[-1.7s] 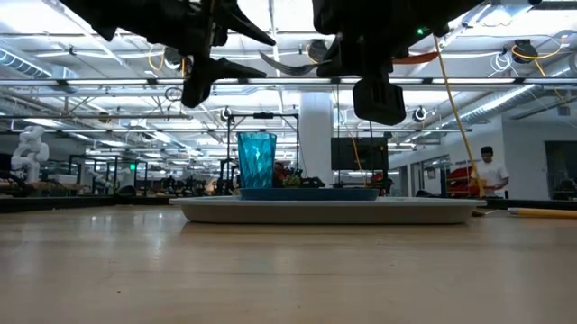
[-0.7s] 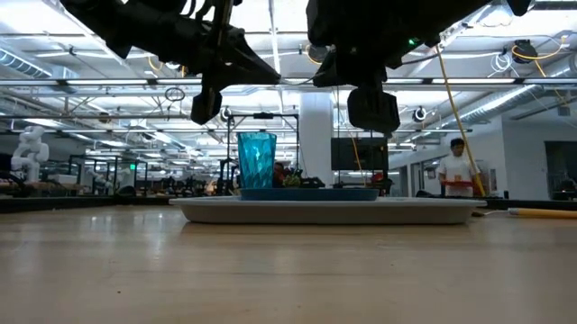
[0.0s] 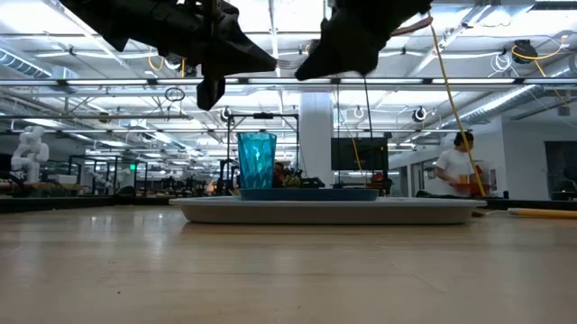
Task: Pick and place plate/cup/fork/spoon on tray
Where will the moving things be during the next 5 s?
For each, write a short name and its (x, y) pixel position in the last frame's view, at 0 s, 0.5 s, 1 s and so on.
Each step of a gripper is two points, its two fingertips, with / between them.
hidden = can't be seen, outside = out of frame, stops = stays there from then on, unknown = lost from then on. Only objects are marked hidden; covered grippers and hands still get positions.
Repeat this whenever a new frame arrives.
fork with orange-red handle: (353, 47) (351, 55) (348, 63) (346, 70) (345, 75) (341, 83) (335, 102) (324, 150) (316, 190) (319, 193) (322, 194)
robot's left gripper: (275, 67)/(275, 67) (271, 79)/(271, 79) (269, 84)/(269, 84) (269, 85)/(269, 85) (269, 87)/(269, 86) (268, 87)/(275, 67) (242, 55)/(247, 24) (232, 46)/(232, 22) (230, 41)/(230, 24) stops
robot's right gripper: (297, 70)/(304, 60) (312, 71)/(316, 69) (312, 75)/(314, 73) (316, 79)/(316, 79) (313, 80)/(313, 80) (313, 83)/(313, 83) (309, 123)/(309, 123) (298, 166)/(298, 166) (297, 197)/(297, 197) (300, 201)/(301, 201) (305, 206)/(305, 205)

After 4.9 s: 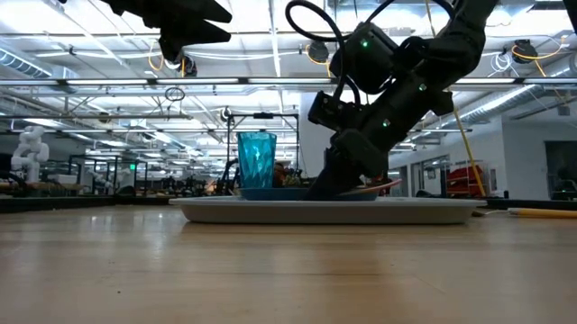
robot's left gripper: (230, 38)/(231, 21) (231, 38)/(231, 21) (231, 38)/(231, 21) (230, 39)/(230, 23) (231, 23)/(230, 2) (232, 18)/outside (232, 18)/outside (232, 18)/outside (234, 13)/outside stops
robot's right gripper: (304, 205)/(304, 204) (306, 206)/(306, 206) (309, 209)/(309, 208) (312, 194)/(311, 192) (382, 191)/(380, 190) (400, 215)/(400, 215) (390, 210)/(389, 210) (404, 202)/(404, 201) (399, 209)/(399, 209) (393, 207)/(393, 206) (414, 179)/(414, 179)

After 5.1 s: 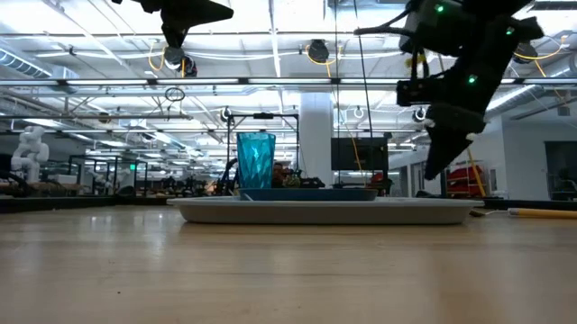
spoon with yellow handle: (527, 213) (527, 213) (528, 213) (523, 210) (511, 202) (499, 193) (470, 170) (418, 126) (366, 82) (328, 57) (311, 59)
robot's left gripper: (233, 13)/outside (233, 13)/outside (233, 13)/outside (233, 12)/outside (233, 12)/outside (233, 12)/outside (233, 16)/outside (233, 21)/(234, 3) (250, 18)/(252, 1) (253, 16)/outside (246, 3)/outside
robot's right gripper: (426, 176)/(426, 176) (473, 183)/(473, 183) (492, 203)/(493, 195) (505, 220)/(505, 210) (518, 223)/(518, 222) (479, 193)/(479, 193) (419, 154)/(419, 154) (382, 84)/(382, 84) (348, 48)/(348, 48) (317, 51)/(317, 51) (298, 55)/(298, 55)

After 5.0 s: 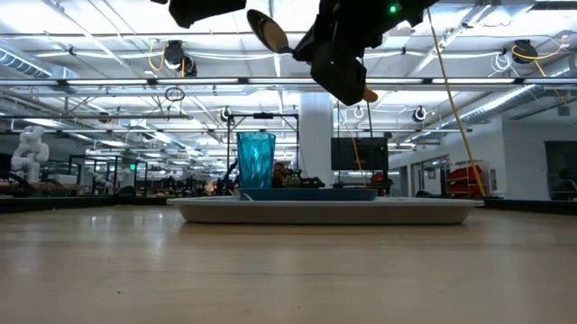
spoon with yellow handle: (311, 59) (319, 74) (326, 88) (330, 93) (335, 89) (342, 79) (344, 74) (346, 71) (342, 75) (334, 89) (339, 87)
robot's left gripper: (246, 3)/outside (247, 39)/outside (257, 75)/(273, 28) (268, 97)/(281, 69) (274, 87)/(278, 79) (279, 77)/(279, 76) (282, 69)/(282, 68) (283, 70)/(283, 69) (280, 71)/(280, 71) (277, 77)/(277, 77) (281, 76)/(281, 76)
robot's right gripper: (298, 55)/(298, 55) (317, 49)/(317, 49) (314, 79)/(314, 79) (316, 90)/(316, 90) (314, 92)/(314, 92) (295, 97)/(298, 83) (294, 78)/(303, 57) (328, 81)/(332, 65) (325, 76)/(332, 66) (320, 97)/(326, 88) (319, 95)/(323, 89)

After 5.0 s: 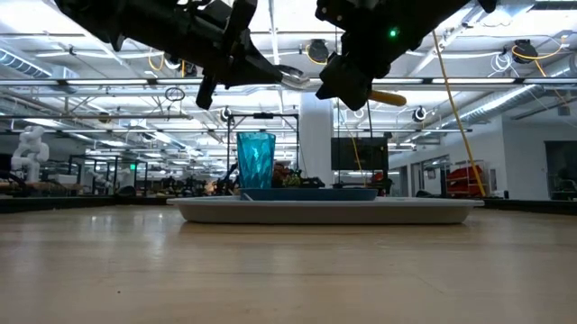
spoon with yellow handle: (339, 87) (339, 87) (340, 87) (339, 89) (335, 98) (321, 127) (322, 145) (323, 165) (321, 184) (321, 194) (320, 194)
robot's left gripper: (281, 76)/(281, 76) (281, 78)/(281, 78) (282, 79)/(282, 78) (282, 80)/(284, 77) (274, 73)/(290, 41) (238, 14)/outside (230, 1)/outside outside outside outside outside
robot's right gripper: (319, 95)/(323, 89) (319, 94)/(322, 90) (320, 92)/(323, 89) (320, 93)/(321, 91) (317, 102)/(318, 100) (300, 136)/(301, 135) (305, 160)/(305, 161) (303, 163)/(303, 163) (296, 186)/(296, 186) (298, 203)/(298, 203) (299, 206)/(299, 206)

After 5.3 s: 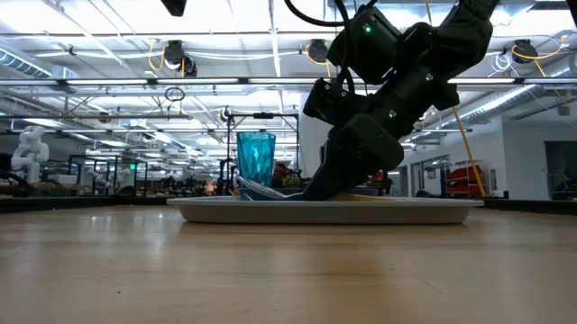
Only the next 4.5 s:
robot's left gripper: outside outside outside outside outside outside (213, 16)/(213, 15) (200, 66)/(200, 66) (199, 101)/(199, 101) (205, 91)/(205, 90)
robot's right gripper: (300, 207)/(300, 206) (300, 219)/(300, 218) (300, 219)/(300, 218) (300, 220)/(300, 217) (294, 199)/(294, 197) (302, 125)/(301, 128) (330, 64)/(329, 65) (367, 89)/(367, 89) (410, 95)/(410, 95) (435, 91)/(435, 91)

